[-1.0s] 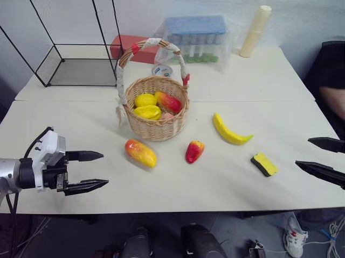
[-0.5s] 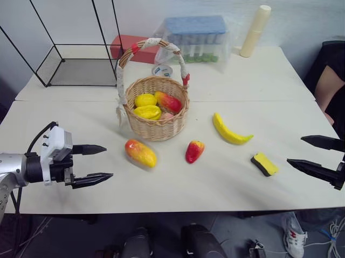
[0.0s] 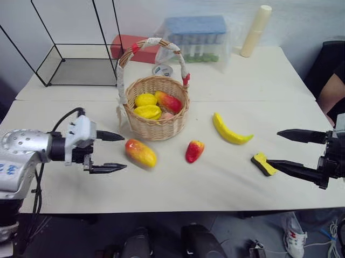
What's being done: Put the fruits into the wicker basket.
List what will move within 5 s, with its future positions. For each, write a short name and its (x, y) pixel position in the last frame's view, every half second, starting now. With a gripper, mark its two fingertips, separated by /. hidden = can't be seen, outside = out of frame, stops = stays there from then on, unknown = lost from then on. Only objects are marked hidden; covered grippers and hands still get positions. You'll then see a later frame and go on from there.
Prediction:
yellow-orange mango: (141, 153) (141, 153) (145, 147) (151, 131) (158, 115) (157, 109) (153, 109) (153, 109) (153, 109) (153, 109) (149, 108)
small red fruit: (195, 152) (195, 152) (195, 152) (195, 152) (195, 152) (194, 151) (192, 148) (182, 130) (171, 105) (173, 106) (170, 106)
left gripper: (125, 139)/(127, 166) (144, 142)/(138, 164) (149, 138)/(145, 154) (153, 116)/(155, 136) (157, 95)/(165, 118) (155, 108)/(158, 137) (152, 126)/(151, 156) (145, 118)/(148, 146) (138, 104)/(144, 132) (143, 101)/(151, 129) (160, 120)/(160, 151)
right gripper: (277, 133)/(266, 161) (246, 134)/(238, 169) (241, 134)/(233, 169) (236, 136)/(228, 170) (231, 138)/(223, 171) (215, 140)/(211, 169) (195, 138)/(198, 162) (185, 121)/(185, 137) (190, 93)/(182, 112) (220, 84)/(203, 102) (239, 132)/(223, 142)

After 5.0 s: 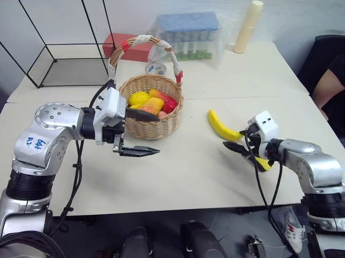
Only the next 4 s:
yellow-orange mango: (149, 108) (149, 108) (149, 108) (149, 108) (146, 108) (145, 109) (147, 105) (220, 97) (252, 102)
small red fruit: (170, 106) (170, 106) (170, 106) (170, 106) (167, 104) (167, 104) (171, 103) (249, 103) (277, 112)
yellow banana: (224, 129) (227, 128) (200, 117) (168, 105) (160, 102) (160, 102) (164, 100) (242, 99) (272, 107)
wicker basket: (149, 99) (149, 99) (149, 99) (149, 99) (145, 99) (144, 99) (151, 95) (233, 89) (264, 96)
left gripper: (160, 120)/(160, 151) (161, 117)/(161, 148) (153, 108)/(157, 138) (146, 104)/(153, 133) (145, 101)/(153, 129) (146, 99)/(154, 127) (149, 98)/(157, 126) (158, 97)/(164, 125) (162, 97)/(167, 125)
right gripper: (239, 132)/(223, 142) (231, 130)/(219, 138) (202, 115)/(192, 124) (165, 90)/(154, 103) (186, 74)/(172, 85) (175, 74)/(163, 81) (180, 75)/(173, 78) (270, 74)/(263, 77) (298, 93)/(286, 96)

